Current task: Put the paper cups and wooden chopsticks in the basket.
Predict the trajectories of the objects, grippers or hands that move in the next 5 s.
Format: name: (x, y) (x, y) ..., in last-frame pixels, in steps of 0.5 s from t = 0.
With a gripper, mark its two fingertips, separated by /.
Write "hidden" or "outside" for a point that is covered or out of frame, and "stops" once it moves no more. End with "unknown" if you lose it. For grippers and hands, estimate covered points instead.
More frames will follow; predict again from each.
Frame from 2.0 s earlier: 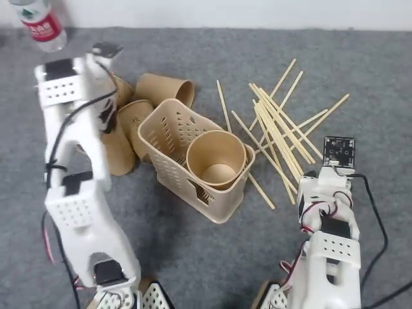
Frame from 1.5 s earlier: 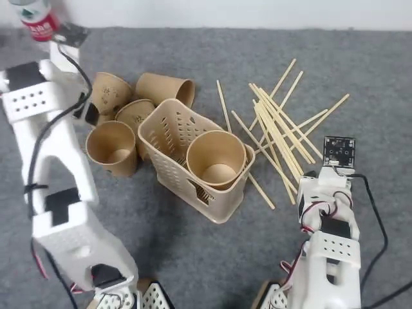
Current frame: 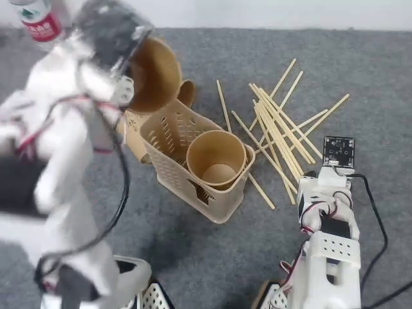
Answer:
brown paper cup: (147, 80) (202, 110) (224, 138) (217, 156) stops
wooden chopstick: (290, 124) (290, 124) (290, 124) (290, 124) (290, 124) (290, 124) (290, 124) (292, 124) (288, 124) (286, 125) (278, 126)
wooden chopstick: (284, 123) (284, 123) (284, 123) (284, 123) (284, 123) (284, 123) (284, 123) (284, 123) (283, 124) (280, 128) (276, 134)
wooden chopstick: (280, 124) (280, 124) (280, 124) (280, 124) (280, 124) (280, 124) (280, 124) (280, 124) (278, 126) (275, 133) (275, 140)
wooden chopstick: (278, 137) (278, 137) (278, 137) (278, 137) (278, 137) (278, 137) (278, 137) (276, 138) (267, 145) (267, 144) (264, 136)
wooden chopstick: (278, 144) (278, 144) (278, 144) (278, 144) (278, 144) (278, 144) (278, 144) (277, 145) (272, 153) stops
left gripper: (126, 76)/(132, 76) (173, 88)/(181, 91) (200, 119)/(213, 124) (165, 130)/(194, 135) (80, 166)/(97, 163) (82, 189)/(92, 184) (90, 192)/(99, 187) (93, 190)/(100, 186) stops
right gripper: (306, 175)/(313, 172) (306, 175)/(313, 172) (306, 175)/(313, 172) (305, 175)/(312, 172) (298, 177)/(306, 175) (296, 152)/(312, 146) (283, 138)/(306, 129) (279, 136)/(301, 127) (275, 134)/(297, 124) (279, 133)/(295, 126) (282, 133)/(289, 128)

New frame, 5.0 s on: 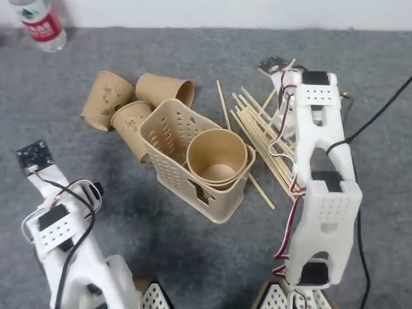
wooden chopstick: (278, 126) (275, 108) (247, 71) (168, 96) (120, 79) hidden (200, 126) (192, 147) stops
wooden chopstick: (276, 134) (276, 134) (276, 134) hidden (276, 134) (276, 134) (276, 134) (276, 134) (276, 132) (277, 128) (278, 124)
wooden chopstick: (275, 140) (275, 140) (275, 140) hidden (275, 140) (275, 140) (275, 140) (275, 140) (276, 138) (278, 133) (279, 128)
right gripper: (282, 133)/(289, 128) (280, 118)/(286, 115) (251, 81)/(258, 77) (164, 81)/(171, 76) (138, 103)/(148, 93) (169, 91)/(199, 68) (258, 86)/(287, 73) (304, 118)/(331, 110) (283, 140)/(304, 129) (281, 136)/(295, 128) (279, 132)/(287, 127)

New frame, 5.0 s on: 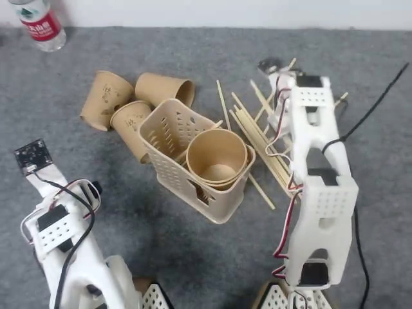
wooden chopstick: (278, 124) (244, 74) (202, 62) (156, 75) (143, 77) (142, 75) (148, 91) (159, 118) (169, 145) stops
wooden chopstick: (279, 128) (246, 77) (206, 63) (160, 74) (147, 77) (147, 75) (160, 90) (181, 115) (203, 141) stops
right gripper: (279, 132)/(287, 127) (238, 72)/(247, 68) (194, 59)/(204, 54) (149, 78)/(160, 72) (137, 83)/(149, 76) (136, 79)/(149, 71) (172, 67)/(192, 59) (232, 50)/(263, 42) (292, 32)/(335, 26) (331, 115)/(360, 111) (274, 149)/(299, 137)

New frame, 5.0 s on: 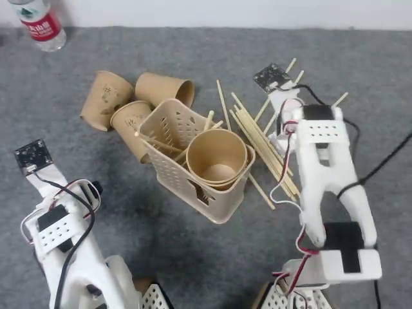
wooden chopstick: (262, 134) (262, 134) (272, 143) (283, 140) (282, 119) (280, 103) (235, 97) hidden hidden hidden hidden
wooden chopstick: (270, 153) (270, 153) (277, 153) (286, 149) (287, 150) hidden hidden hidden hidden (287, 151) (287, 151)
left gripper: (92, 189)/(99, 185) (92, 189)/(99, 185) (92, 189)/(99, 185) (92, 189)/(99, 185) (92, 189)/(99, 185) (92, 189)/(99, 185) (92, 189)/(99, 185) (92, 189)/(99, 185) (92, 189)/(99, 185) (92, 189)/(99, 185) (83, 158)/(101, 154)
right gripper: (274, 149)/(299, 137) (263, 155)/(288, 142) (273, 153)/(285, 145) (283, 148)/(290, 144) (288, 134)/(294, 130) (275, 98)/(284, 94) (223, 76)/(232, 71) (185, 78)/(194, 70) (169, 82)/(180, 72) (154, 85)/(165, 73) (213, 113)/(223, 105)

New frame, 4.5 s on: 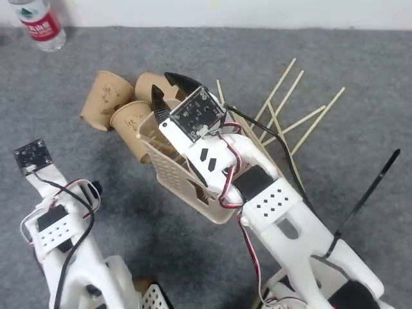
brown paper cup: (107, 100) (107, 100) (107, 100) (107, 100) (107, 100) (96, 108) (69, 128) (30, 151) (8, 168) (15, 167) (29, 157)
left gripper: (92, 189)/(99, 185) (83, 158)/(101, 154) (75, 127)/(103, 123) (72, 93)/(109, 89) (87, 74)/(117, 69) (87, 92)/(104, 89) (78, 114)/(88, 113) (36, 132)/(42, 132) (4, 146)/(6, 144) (7, 147)/(9, 145) (20, 141)/(24, 139)
right gripper: (154, 85)/(165, 73) (213, 113)/(223, 105) (272, 142)/(281, 136) (319, 165)/(327, 161) (312, 163)/(320, 159) (305, 161)/(312, 157) stops

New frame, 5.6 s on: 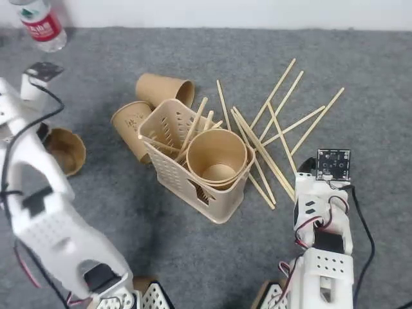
brown paper cup: (62, 152) (61, 151) (111, 140) (153, 110) (199, 113) (217, 122) (220, 143) (223, 145) (221, 150) (219, 153) (219, 154)
left gripper: (41, 138)/(47, 136) (42, 142)/(50, 141) (99, 129)/(106, 129) (112, 94)/(121, 93) (162, 96)/(171, 98) (187, 115)/(196, 117) (192, 134)/(201, 137) (194, 136)/(203, 138) (200, 150)/(209, 151) (203, 158)/(214, 158) (202, 156)/(217, 157)

